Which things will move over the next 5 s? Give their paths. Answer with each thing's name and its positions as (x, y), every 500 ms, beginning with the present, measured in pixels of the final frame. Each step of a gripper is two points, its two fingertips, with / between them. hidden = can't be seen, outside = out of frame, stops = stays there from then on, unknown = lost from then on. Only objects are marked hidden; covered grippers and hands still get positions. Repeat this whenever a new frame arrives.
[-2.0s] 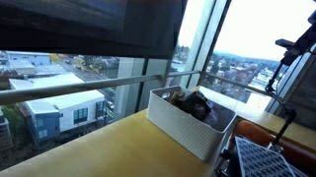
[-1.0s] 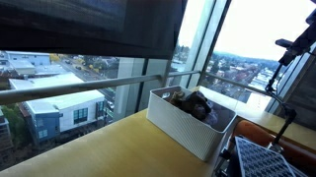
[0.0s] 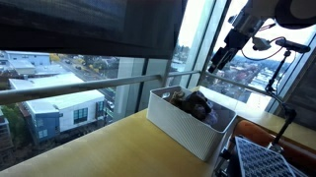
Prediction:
brown plush moose: (191, 104) (191, 105) (190, 106) (189, 108) (188, 106) (186, 84) (174, 59) (152, 115) (123, 159) stops
gripper: (219, 69)/(211, 72) (209, 87)/(200, 91) (201, 102)/(193, 106) (198, 111)/(191, 116) (195, 104)/(192, 105) (196, 77)/(195, 77) (188, 52)/(187, 52) (167, 104)/(165, 104) (160, 99)/(151, 105) (192, 79)/(182, 84) (206, 100)/(198, 108)

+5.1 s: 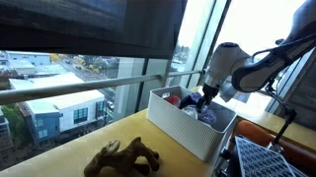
purple checkered garment: (203, 110) (203, 113) (202, 111) (199, 94) (196, 68) (188, 40) (171, 47) (160, 22) (147, 13) (147, 42) (145, 80)
dark navy cloth: (187, 102) (187, 103) (186, 101) (182, 99) (177, 98) (180, 101) (180, 101) (180, 101) (180, 101) hidden hidden
gripper: (207, 104)/(199, 112) (202, 120)/(194, 125) (199, 115)/(195, 117) (197, 89)/(196, 90) (204, 41)/(203, 41) outside outside outside outside outside (153, 23)/(150, 23)

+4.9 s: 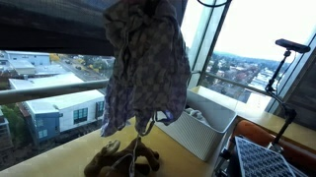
purple checkered garment: (147, 68) (133, 152) stops
cream knitted garment: (196, 118) (196, 118) (196, 118) (196, 118) (196, 118) (196, 120) (196, 121) (197, 117) (197, 105) (195, 78) (183, 36)
gripper: (152, 16)/(149, 15) (165, 40)/(156, 43) (193, 52)/(183, 57) (203, 78)/(194, 82) (197, 106)/(188, 112) (196, 123)/(187, 128) (192, 126)/(185, 130) (190, 120)/(190, 120) (193, 100)/(193, 100) (197, 55)/(197, 55) outside

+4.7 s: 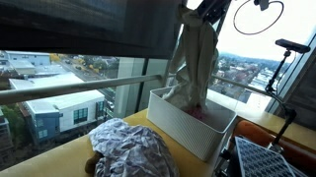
cream knitted garment: (193, 59) (175, 15) (154, 34) (135, 59) (148, 92) (151, 113) (142, 133) (134, 143) stops
off-white cloth: (181, 96) (190, 112) (190, 113) (190, 113) (190, 113) (190, 113) (190, 113) (190, 113) (190, 113) (191, 114) (191, 116)
gripper: (197, 26)/(197, 26) outside outside outside (150, 55)/(150, 55) (153, 75)/(153, 75) (156, 82)/(150, 87) (170, 73)/(159, 79) (186, 80)/(177, 86) (189, 103)/(181, 109) (186, 121)/(179, 129)

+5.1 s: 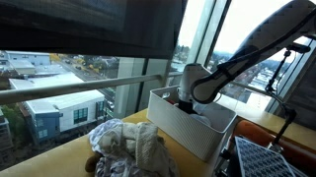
off-white cloth: (192, 116) (191, 113) (192, 103) (190, 73) (189, 27) hidden (151, 17) (148, 81) (146, 128) (140, 145) (135, 146)
dark navy cloth: hidden hidden (188, 111) (180, 94) (175, 63) (155, 52) (140, 70) (140, 116) (138, 143) (138, 147) (137, 147)
pink cloth: hidden hidden (198, 117) (194, 92) (194, 52) (191, 28) (182, 48) (176, 115) (173, 155) (160, 164) (153, 161)
gripper: (185, 122)/(178, 129) (184, 119)/(180, 122) (192, 104)/(190, 105) (197, 68)/(194, 68) (197, 17)/(195, 15) outside outside (162, 60)/(158, 62) (155, 105)/(152, 110) (147, 126)/(144, 131) (139, 128)/(134, 134)

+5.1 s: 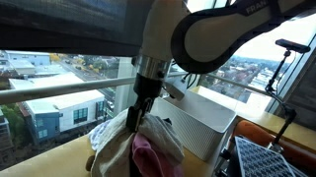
off-white cloth: (135, 147) (137, 151) (170, 170) stops
dark navy cloth: (137, 147) (138, 145) (130, 148) stops
pink cloth: (153, 160) (137, 172) hidden hidden hidden hidden hidden hidden hidden hidden hidden
red plush fruit: hidden hidden hidden hidden hidden hidden hidden (163, 90) (158, 79) (159, 92) (159, 122)
gripper: (140, 125)/(134, 133) (149, 83)/(139, 91) (173, 57)/(166, 59) (182, 78)/(176, 82) (176, 101)/(169, 107) (172, 107)/(165, 112) (168, 113)/(163, 117) (165, 97)/(163, 98) (159, 77)/(157, 78) (159, 91)/(157, 93) (170, 94)/(164, 101)

